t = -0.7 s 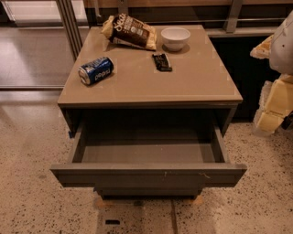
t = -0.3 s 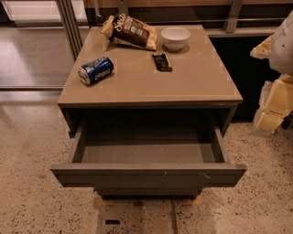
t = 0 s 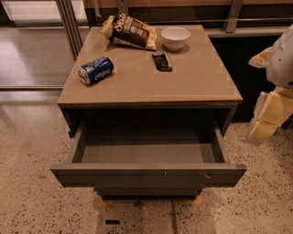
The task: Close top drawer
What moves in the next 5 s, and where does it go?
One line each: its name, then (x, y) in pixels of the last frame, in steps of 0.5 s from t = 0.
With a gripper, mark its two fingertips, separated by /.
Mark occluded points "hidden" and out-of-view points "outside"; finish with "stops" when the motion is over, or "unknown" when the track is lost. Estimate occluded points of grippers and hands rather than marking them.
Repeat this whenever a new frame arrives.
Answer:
gray top drawer: (149, 154) (149, 154) (149, 154) (149, 154) (149, 154) (149, 154) (149, 154) (149, 150) (149, 145) (149, 141) (148, 136)
robot gripper: (250, 63)/(252, 143) (233, 110)/(225, 177) (223, 131)/(208, 177) (216, 144)/(210, 161) (213, 160)/(211, 165) (212, 173)/(211, 177) (211, 179)/(209, 183) (210, 173)/(209, 177) (210, 167)/(209, 170) (209, 160)/(208, 163) (208, 149)/(206, 152)

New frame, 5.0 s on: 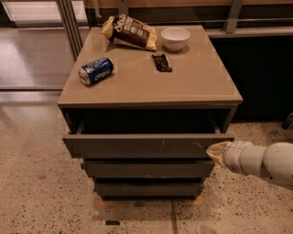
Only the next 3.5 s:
robot gripper: (208, 149)/(206, 152) (208, 141)/(206, 144) (208, 136)/(207, 140) (209, 134)/(207, 137) (209, 134)/(207, 138) (210, 135)/(207, 140) (212, 136)/(206, 146) (215, 137)/(204, 152)

